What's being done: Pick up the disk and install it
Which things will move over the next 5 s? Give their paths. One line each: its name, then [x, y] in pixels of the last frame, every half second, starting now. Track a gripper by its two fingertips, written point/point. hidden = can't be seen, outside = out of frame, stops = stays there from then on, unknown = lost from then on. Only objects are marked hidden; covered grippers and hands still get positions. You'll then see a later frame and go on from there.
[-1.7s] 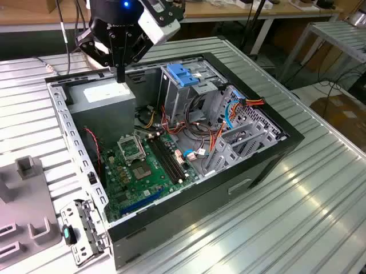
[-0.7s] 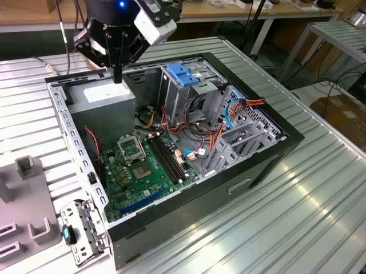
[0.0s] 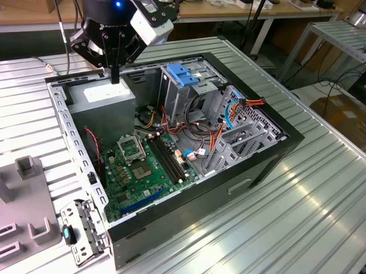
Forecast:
gripper: [117, 83]/[117, 83] [115, 84]/[115, 84] [113, 84]/[113, 84] [111, 84]/[111, 84] [110, 85]/[109, 85] [108, 85]/[108, 85] [107, 85]/[107, 85] [106, 85]/[106, 86] [105, 86]/[105, 86] stops

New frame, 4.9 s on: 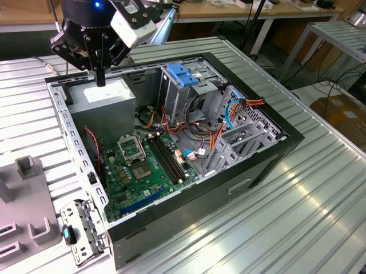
gripper: [103, 86]/[103, 86] [102, 86]/[102, 86] [101, 87]/[100, 87] [100, 87]/[99, 87] [98, 87]/[98, 87] [97, 87]/[96, 88] [95, 88]/[95, 88] [94, 88]/[94, 88] [93, 88]/[93, 88] stops

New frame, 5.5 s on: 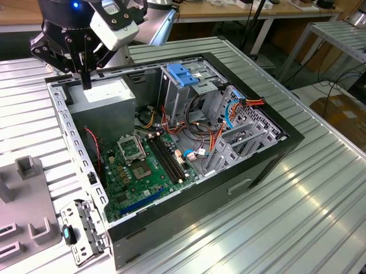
gripper: [89, 89]/[89, 89] [88, 89]/[88, 89] [86, 90]/[86, 90] [84, 90]/[84, 90] [84, 90]/[84, 90] [85, 91]/[84, 92] [80, 93]/[79, 93] [68, 95]/[68, 95] [61, 97]/[61, 97] [55, 99]/[55, 99] [49, 101]/[48, 101]

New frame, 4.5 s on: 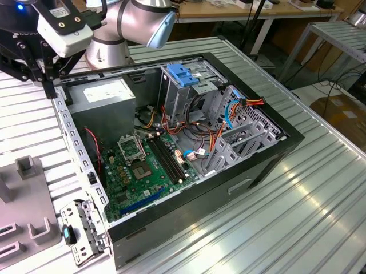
gripper: [55, 99]/[55, 99] [49, 101]/[48, 101] [43, 103]/[43, 103] [37, 105]/[37, 105] [31, 107]/[30, 107] [25, 108]/[24, 109] [16, 111]/[16, 111] [10, 113]/[10, 113] [3, 115]/[2, 115] outside outside

